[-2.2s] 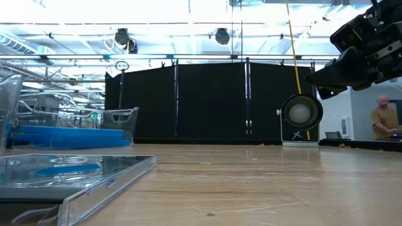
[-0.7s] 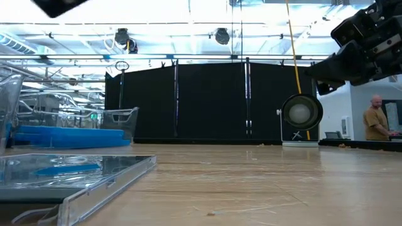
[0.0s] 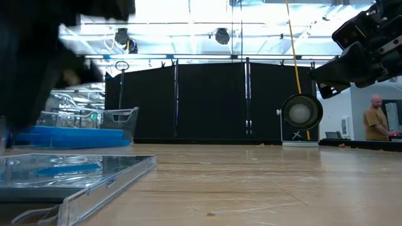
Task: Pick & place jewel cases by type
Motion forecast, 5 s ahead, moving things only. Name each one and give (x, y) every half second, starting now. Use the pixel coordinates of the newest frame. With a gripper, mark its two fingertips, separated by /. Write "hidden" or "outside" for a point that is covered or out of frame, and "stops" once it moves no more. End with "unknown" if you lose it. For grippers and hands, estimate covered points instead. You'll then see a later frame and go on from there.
clear jewel case with black tray: (50, 179) (83, 172) (117, 166) (140, 161) (104, 164) (102, 165) (149, 164) (195, 164) (189, 164) (190, 164) (193, 159)
left gripper: (16, 129)/(26, 126) (104, 160)/(111, 159) (115, 157)/(122, 156) (109, 155)/(117, 154) (17, 150)/(31, 149) (34, 104)/(48, 104) (122, 98)/(132, 97) (211, 93)/(216, 90) (177, 128)/(184, 126) (142, 152)/(148, 150) (158, 153)/(164, 151)

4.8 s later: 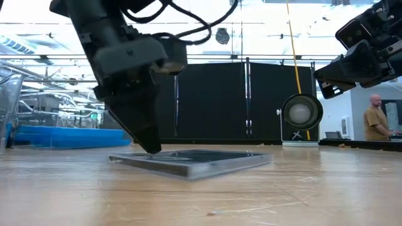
clear jewel case with black tray: (192, 162) (198, 155) (204, 151) (204, 151) (206, 151) (212, 151) (211, 140) (208, 130) (216, 134) (236, 128) (225, 115)
left gripper: (152, 153)/(158, 151) (172, 150)/(177, 149) (186, 141)/(191, 139) (147, 135)/(153, 134) (150, 149)/(154, 148) (162, 153)/(165, 151) (171, 152)/(175, 150) (178, 151)/(182, 150) (182, 152)/(187, 150) (195, 152)/(199, 150) (196, 154)/(201, 152)
right gripper: (313, 75)/(316, 72) (313, 74)/(316, 72) (314, 77)/(316, 74) (317, 93)/(319, 89) (283, 136)/(279, 133) (262, 152)/(254, 147) (247, 129)/(238, 124) (235, 106)/(227, 103) (247, 114)/(237, 110) (274, 101)/(255, 99) (253, 80)/(245, 76)

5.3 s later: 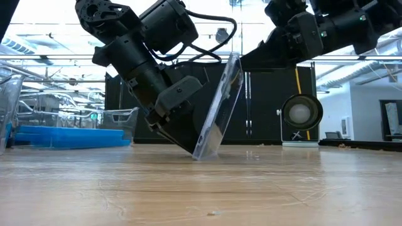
clear jewel case with black tray: (219, 107) (218, 107) (263, 126) (309, 145) (329, 154) (329, 154) (329, 152) (329, 150) (322, 151) (303, 156) (303, 156)
left gripper: (197, 155)/(202, 153) (196, 155)/(200, 153) (196, 156)/(200, 153) (195, 157)/(200, 154) (201, 157)/(206, 154) (212, 155)/(216, 152) (232, 151)/(236, 148) (256, 145)/(261, 141) (277, 129)/(282, 125) (291, 97)/(295, 93) (214, 158)/(220, 155)
right gripper: (241, 67)/(238, 62) (239, 66)/(236, 62) (225, 72)/(222, 68) (212, 79)/(208, 74) (260, 100)/(253, 96) (356, 133)/(339, 129) (389, 144)/(369, 140) (392, 149)/(376, 146) (386, 152)/(370, 149) (366, 152)/(348, 149) (358, 154)/(345, 151)

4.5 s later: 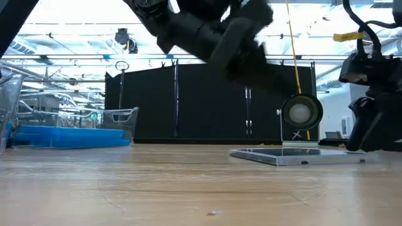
clear jewel case with black tray: (303, 156) (303, 156) (307, 157) (310, 157) (321, 124) (323, 119) (325, 114) (333, 108) (333, 108) (331, 110) (329, 112)
left gripper: (291, 97)/(295, 93) (214, 158)/(220, 155) (234, 158)/(229, 156) (253, 158)/(237, 156) (271, 104)/(262, 102) (282, 105)/(276, 99) (291, 101)/(286, 92) (298, 87)/(294, 80) (296, 85)/(294, 75) (295, 88)/(298, 68) (289, 92)/(298, 67)
right gripper: (366, 152)/(348, 149) (358, 154)/(345, 151) (352, 154)/(340, 151) (347, 154)/(335, 151) (346, 152)/(335, 149) (342, 148)/(331, 144) stops

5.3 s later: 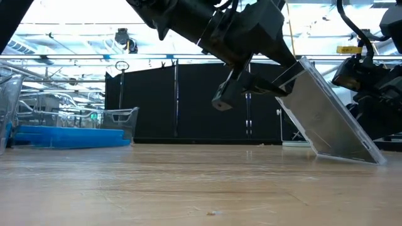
clear jewel case with black tray: (327, 114) (322, 115) (313, 108) (308, 106) (314, 96) (316, 89) (315, 87) (304, 88) (295, 89) stops
left gripper: (286, 95)/(296, 68) (281, 101)/(279, 85) (270, 109)/(263, 101) (266, 124)/(260, 118) (274, 127)/(268, 123) (276, 126)/(270, 122) (276, 126)/(270, 122) (270, 126)/(264, 122) (264, 126)/(259, 122) stops
right gripper: (342, 148)/(330, 144) (343, 147)/(332, 143) (337, 136)/(327, 132) (331, 115)/(324, 111) (342, 107)/(335, 102) (346, 102)/(340, 97) (342, 87)/(336, 82) (330, 70)/(326, 65) (323, 58)/(321, 53) (325, 48)/(322, 43) (331, 53)/(329, 48)

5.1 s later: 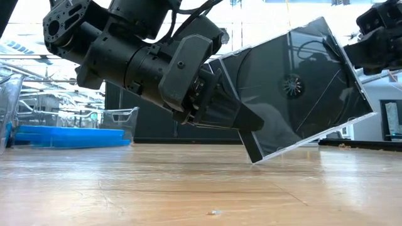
clear jewel case with black tray: (292, 89) (292, 89) (292, 89) (291, 91) (290, 91) (293, 92) (309, 85) hidden hidden hidden (267, 69)
left gripper: (263, 126)/(258, 122) (263, 126)/(258, 122) (263, 126)/(258, 122) (263, 126)/(258, 123) (263, 127)/(258, 123) (264, 126)/(259, 122) (284, 111)/(279, 106) outside outside outside (237, 80)/(237, 73)
right gripper: (333, 55)/(330, 50) (330, 46)/(328, 42) stops

